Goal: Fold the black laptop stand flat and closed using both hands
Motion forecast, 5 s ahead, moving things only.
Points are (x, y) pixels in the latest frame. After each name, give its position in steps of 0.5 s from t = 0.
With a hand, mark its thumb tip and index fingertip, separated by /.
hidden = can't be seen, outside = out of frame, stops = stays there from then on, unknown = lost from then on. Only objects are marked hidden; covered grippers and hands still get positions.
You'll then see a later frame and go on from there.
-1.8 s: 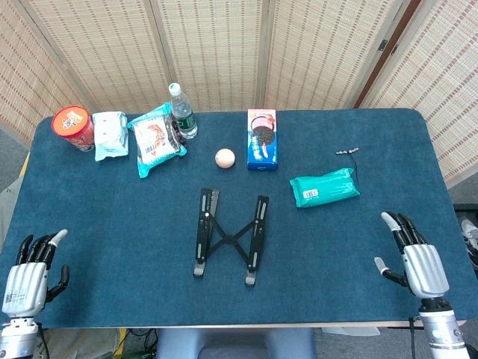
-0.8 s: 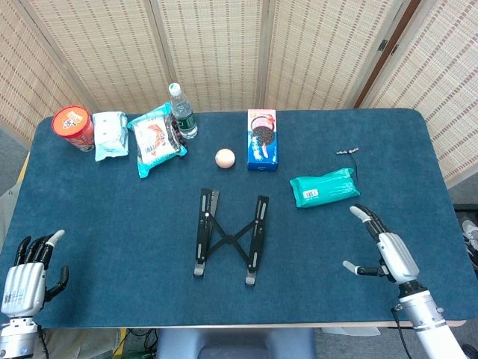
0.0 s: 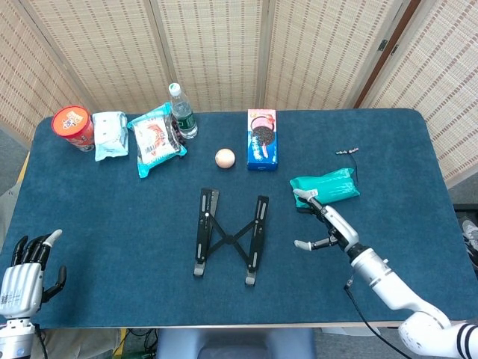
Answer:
black folding laptop stand: (230, 236) (230, 236) (225, 241) (220, 247) (219, 250) stops
right robot hand: (295, 242)/(294, 191) (274, 239)/(269, 190) (263, 249)/(253, 199) (262, 283)/(243, 226) (261, 310)/(236, 249) (258, 314)/(234, 254) (252, 308)/(230, 252) (247, 315)/(227, 263) (249, 310)/(232, 259) (249, 310)/(232, 261) (250, 311)/(232, 265)

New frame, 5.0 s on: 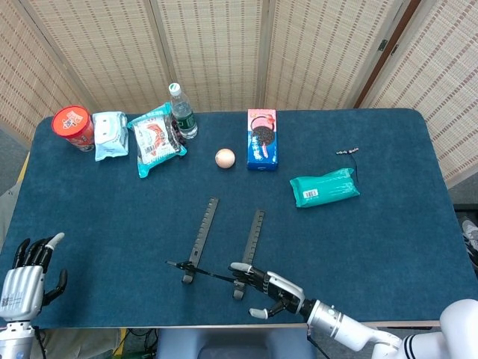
left robot hand: (64, 270)/(63, 234) (92, 266)/(95, 230) (119, 261)/(127, 226) (145, 257)/(157, 225) (164, 259)/(179, 229) (171, 264)/(189, 236) (174, 266)/(192, 242) (172, 266)/(189, 240) (159, 257)/(174, 226) (139, 246)/(150, 211) (127, 244)/(138, 208)
right robot hand: (250, 311)/(232, 265) (269, 302)/(253, 251) (289, 293)/(275, 238) (302, 291)/(290, 232) (307, 291)/(297, 232) (311, 289)/(301, 231) (312, 287)/(303, 230) (311, 287)/(303, 229) (297, 292)/(287, 234) (262, 298)/(251, 241) (236, 287)/(229, 233)

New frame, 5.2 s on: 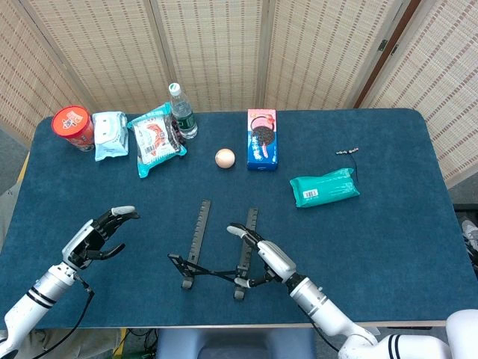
black folding laptop stand: (217, 253) (220, 248) (220, 248) (220, 248) (220, 248) (220, 248) (214, 246) (212, 245) stops
left robot hand: (124, 245)/(134, 208) (124, 244)/(134, 208) (137, 245)/(146, 211) (141, 239)/(152, 203) (137, 237)/(147, 200) (133, 238)/(142, 200) (131, 233)/(140, 196) (143, 229)/(155, 191) (161, 230)/(177, 192) (166, 230)/(181, 192) (166, 229)/(178, 190)
right robot hand: (235, 280)/(228, 228) (264, 245)/(272, 195) (291, 248)/(285, 197) (286, 249)/(265, 208) (272, 242)/(249, 203) (257, 233)/(234, 196) (247, 227)/(225, 189) (248, 237)/(222, 201) (249, 251)/(218, 219) (245, 256)/(213, 226) (243, 257)/(213, 224)

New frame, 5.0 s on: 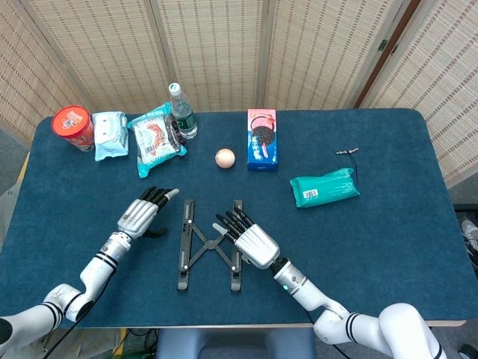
left robot hand: (166, 229)/(178, 190) (167, 233)/(178, 194) (175, 236)/(185, 197) (180, 237)/(191, 197) (179, 237)/(189, 198) (181, 238)/(191, 198) (184, 239)/(194, 199) (186, 240)/(197, 200) (184, 239)/(194, 198) (161, 229)/(167, 186) (136, 230)/(136, 185)
right robot hand: (243, 257)/(213, 224) (243, 257)/(214, 224) (239, 257)/(211, 224) (238, 255)/(209, 224) (242, 256)/(214, 224) (237, 256)/(207, 225) (231, 255)/(201, 225) (227, 254)/(198, 224) (228, 254)/(198, 223) (233, 255)/(195, 227) (228, 254)/(186, 238)

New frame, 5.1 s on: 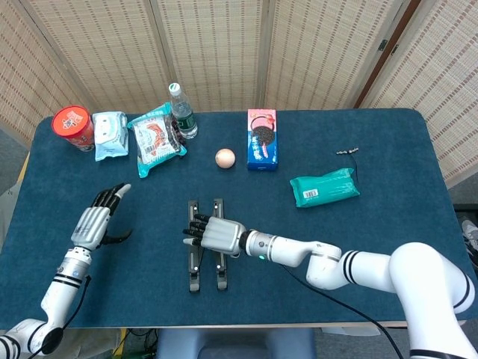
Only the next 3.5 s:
left robot hand: (131, 230)/(130, 185) (124, 230)/(120, 186) (122, 230)/(116, 185) (122, 230)/(117, 186) (124, 231)/(119, 187) (126, 233)/(122, 187) (112, 234)/(107, 188) (78, 251)/(65, 205)
right robot hand: (227, 254)/(184, 241) (227, 257)/(185, 249) (225, 257)/(181, 250) (222, 257)/(179, 249) (214, 257)/(173, 248) (220, 254)/(176, 242) (261, 234)/(229, 199) (360, 242)/(357, 192)

